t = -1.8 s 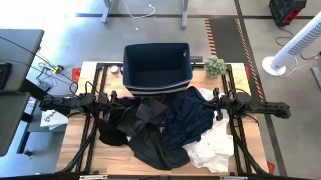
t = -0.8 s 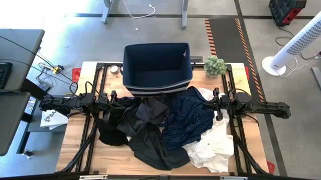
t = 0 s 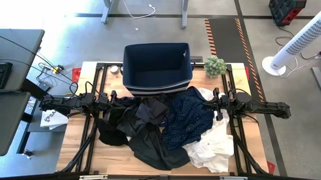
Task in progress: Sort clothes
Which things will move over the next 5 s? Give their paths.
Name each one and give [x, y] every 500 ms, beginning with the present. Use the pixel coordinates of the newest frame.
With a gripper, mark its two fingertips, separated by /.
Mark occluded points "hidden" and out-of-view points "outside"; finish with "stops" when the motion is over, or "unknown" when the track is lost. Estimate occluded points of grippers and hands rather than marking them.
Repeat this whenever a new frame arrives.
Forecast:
navy dotted shirt: [188, 118] [188, 118] [188, 118] [188, 118] [188, 118] [188, 118] [188, 118] [187, 120] [179, 71] [185, 59] [176, 48]
robot's left gripper: [126, 109]/[126, 109] [123, 102]/[123, 102] [122, 95]/[122, 95] [122, 94]/[122, 94] [122, 94]/[122, 94] [122, 94]/[122, 95] [123, 95]/[123, 96] [120, 91]/[120, 91] [109, 77]/[109, 77] stops
robot's right gripper: [202, 104]/[202, 104] [233, 88]/[233, 88] [203, 89]/[203, 89] [178, 113]/[178, 113] [183, 122]/[183, 122] [187, 119]/[188, 117] [184, 107]/[187, 100] [180, 107]/[180, 106] [191, 12]/[191, 12] [171, 1]/[171, 1] outside

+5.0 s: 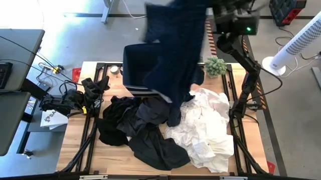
navy dotted shirt: [176, 48] [215, 49] [210, 51] [212, 54] [207, 47] [189, 41] [172, 55] [160, 66] [152, 71] [149, 73] hidden
dark gray garment: [152, 135] [152, 135] [152, 135] [152, 135] [152, 135] [152, 135] [152, 135] [152, 135] [152, 135] [152, 135] [152, 120]
robot's left gripper: [109, 77]/[109, 77] [119, 74]/[119, 74] [168, 69]/[169, 74] [199, 68]/[203, 79] [209, 60]/[209, 60] [147, 7]/[147, 7] [161, 33]/[161, 33] [141, 45]/[143, 47] [138, 66]/[140, 70] [134, 106]/[136, 109] [139, 113]/[146, 117]
robot's right gripper: outside outside outside outside outside outside [170, 25]/[170, 25] [169, 42]/[173, 39] [179, 68]/[182, 62] [178, 77]/[180, 70] [183, 78]/[184, 71]

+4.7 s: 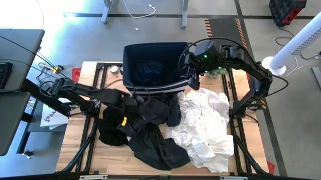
dark gray garment: [152, 135] [152, 110] [151, 85] [150, 60] [157, 52] [159, 61] [159, 68] [159, 71] stops
robot's left gripper: [137, 114]/[142, 118] [145, 116]/[149, 118] [153, 98]/[153, 98] [127, 17]/[127, 17] [155, 7]/[155, 7] [156, 60]/[157, 61] [157, 66]/[160, 69] [136, 77]/[140, 81] [124, 111]/[129, 114] [111, 112]/[119, 115] [114, 115]/[116, 117]
robot's right gripper: [181, 78]/[182, 71] [183, 78]/[184, 70] [181, 75]/[182, 67] [181, 54]/[184, 46] [187, 53]/[190, 47] [190, 56]/[194, 50] [195, 55]/[199, 49] [200, 48]/[205, 42] [199, 48]/[203, 41] stops

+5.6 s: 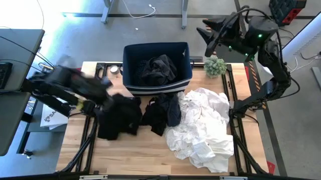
black shirt with white label: [117, 117] [126, 45] [151, 41] [164, 50] [158, 63] [155, 68] stops
robot's left gripper: [118, 104]/[118, 104] [93, 25]/[93, 25] [156, 14]/[156, 14] [161, 35]/[161, 35] [154, 83]/[154, 83] [151, 82]/[152, 83] [137, 72]/[141, 76] [120, 84]/[125, 88] [107, 107]/[112, 109] [111, 113]/[116, 115] [117, 120]/[118, 120]
robot's right gripper: [197, 28]/[203, 21] [200, 21]/[206, 14] [198, 30]/[203, 24] [198, 39]/[203, 33] [198, 38]/[203, 33] [196, 39]/[201, 35] [193, 40]/[199, 35] [184, 45]/[188, 40] stops

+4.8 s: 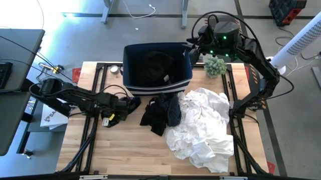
small black garment with white tag: [121, 109] [124, 116] [143, 93] [157, 76] [165, 69] [165, 73] [165, 74] [167, 77] stops
robot's left gripper: [113, 117]/[117, 119] [121, 123]/[122, 123] [132, 71]/[132, 71] [169, 54]/[169, 54] [157, 72]/[158, 73] [149, 70]/[152, 71] [123, 65]/[127, 66] [117, 67]/[121, 69] [117, 67]/[122, 69] [118, 68]/[122, 71] [119, 75]/[122, 79]
robot's right gripper: [182, 46]/[186, 40] [182, 46]/[186, 40] [181, 41]/[186, 35] [191, 37]/[195, 32] [197, 42]/[200, 38] [179, 48]/[183, 44] [153, 61]/[156, 57] [165, 78]/[168, 75] [169, 64]/[173, 60] [165, 114]/[164, 107] [156, 126]/[154, 120]

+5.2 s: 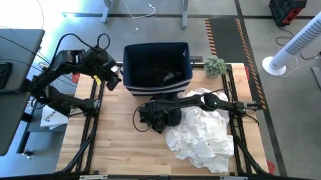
small crumpled black garment: [155, 116] [152, 113] [150, 84] [151, 40] [146, 63] [145, 69] stops
small dark navy garment: [168, 106] [168, 106] [168, 106] [168, 106] [168, 106] [168, 106] [168, 106] [165, 101] [157, 89] [158, 68] [168, 46]
robot's left gripper: [118, 77]/[121, 80] [117, 77]/[121, 80] [121, 71]/[124, 74] [113, 60]/[116, 62] [113, 61]/[116, 62] [115, 61]/[119, 62] [120, 64]/[123, 67] [119, 70]/[122, 73] [119, 68]/[122, 71] [119, 67]/[123, 69] [118, 65]/[122, 67]
robot's right gripper: [158, 121]/[158, 116] [155, 115]/[155, 115] [162, 35]/[163, 34] [144, 35]/[144, 35] [141, 56]/[144, 54] [166, 84]/[166, 77] [172, 115]/[174, 108] [171, 111]/[175, 106] [163, 114]/[163, 113] [170, 37]/[170, 36] [177, 61]/[178, 59]

